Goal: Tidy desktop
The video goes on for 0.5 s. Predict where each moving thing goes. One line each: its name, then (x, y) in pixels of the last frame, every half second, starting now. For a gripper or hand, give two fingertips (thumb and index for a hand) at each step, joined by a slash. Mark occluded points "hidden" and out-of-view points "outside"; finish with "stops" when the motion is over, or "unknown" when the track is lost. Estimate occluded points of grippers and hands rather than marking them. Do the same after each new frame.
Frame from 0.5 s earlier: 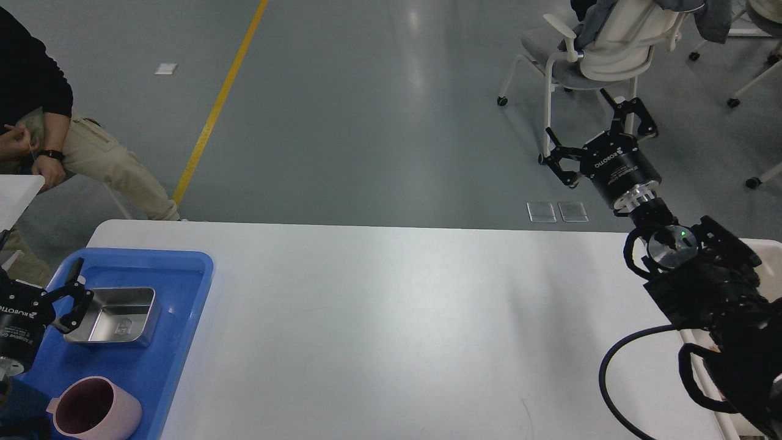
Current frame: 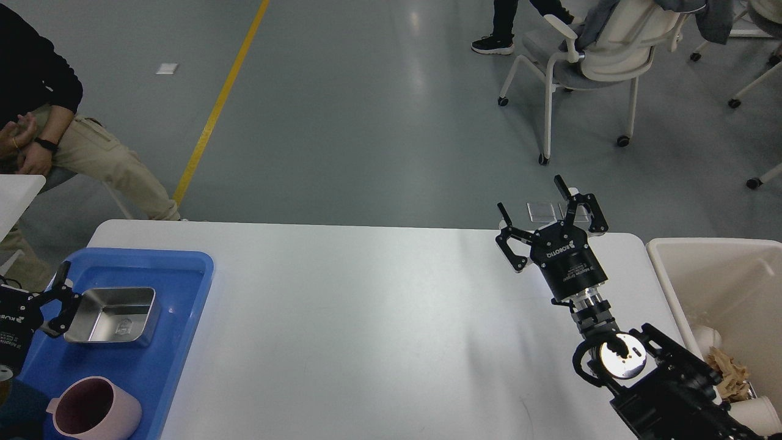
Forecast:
human hand on the left: (16, 123)/(32, 117) (15, 161)/(18, 169)
human hand on the right: (20, 160)/(21, 172) (5, 133)/(3, 145)
robot's right gripper: (553, 172)/(501, 197) (547, 211)/(498, 234)

